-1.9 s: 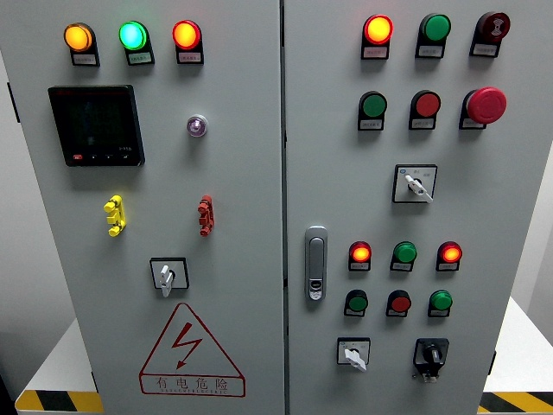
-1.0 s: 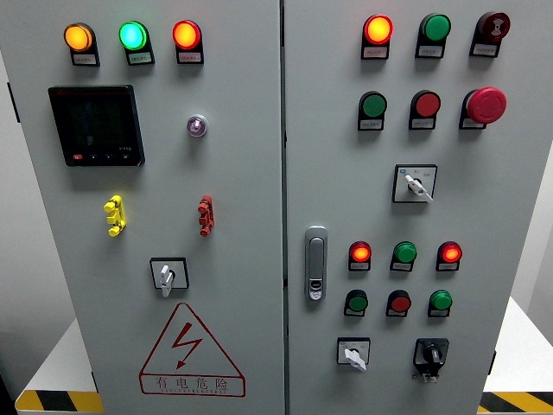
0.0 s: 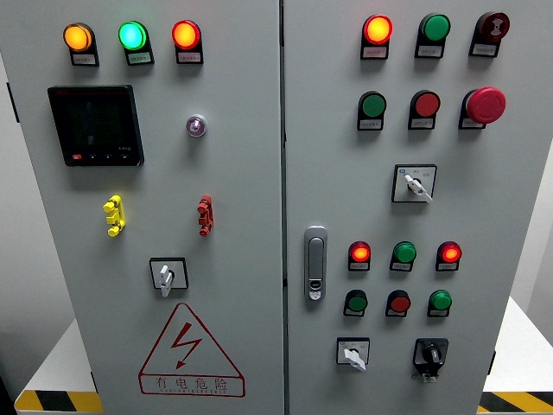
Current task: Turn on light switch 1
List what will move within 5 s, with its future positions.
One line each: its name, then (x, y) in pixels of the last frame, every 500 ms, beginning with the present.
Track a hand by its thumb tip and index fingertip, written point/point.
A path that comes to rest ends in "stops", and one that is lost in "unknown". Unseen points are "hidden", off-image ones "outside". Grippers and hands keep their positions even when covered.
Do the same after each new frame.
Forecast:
left robot hand: outside outside outside outside (151, 393)/(162, 382) (164, 370)/(169, 360) (174, 331)/(170, 324) (171, 301)/(163, 300) (170, 287)/(161, 291) (170, 284)/(160, 290) (172, 281)/(161, 290)

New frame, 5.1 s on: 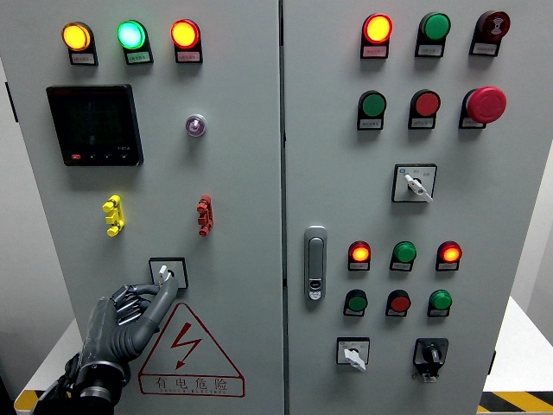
robot's left hand: (155, 300) (158, 300) (160, 297) (159, 298) (157, 297) (156, 293) (158, 292) stops

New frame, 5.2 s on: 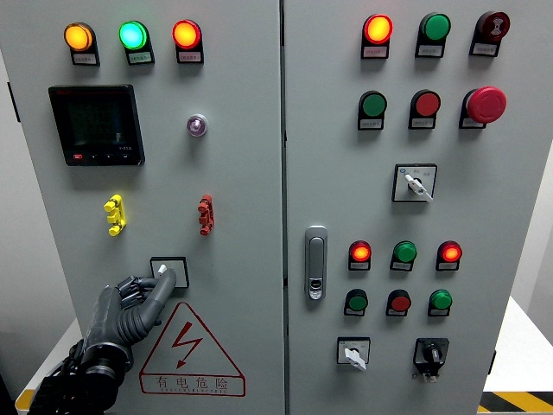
left robot hand: (170, 271)/(160, 283) (169, 271)/(160, 283) (168, 269)/(159, 284) (166, 269)/(158, 283) (163, 269)/(157, 283) (161, 270)/(157, 285) (162, 272)/(157, 288) (168, 273)/(158, 290) (174, 277)/(159, 294) (172, 294)/(158, 311) (167, 337)/(171, 353)

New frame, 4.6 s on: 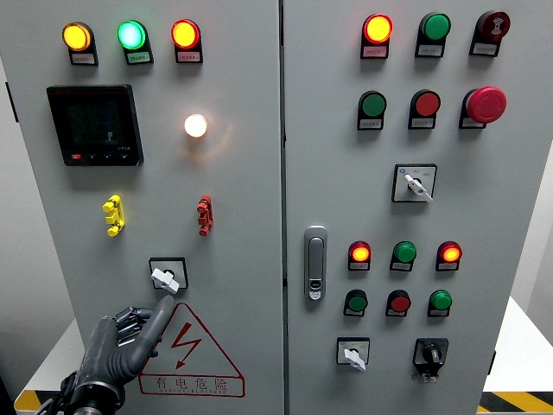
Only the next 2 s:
left robot hand: (169, 298)/(156, 315) (166, 348)/(175, 364) outside outside outside

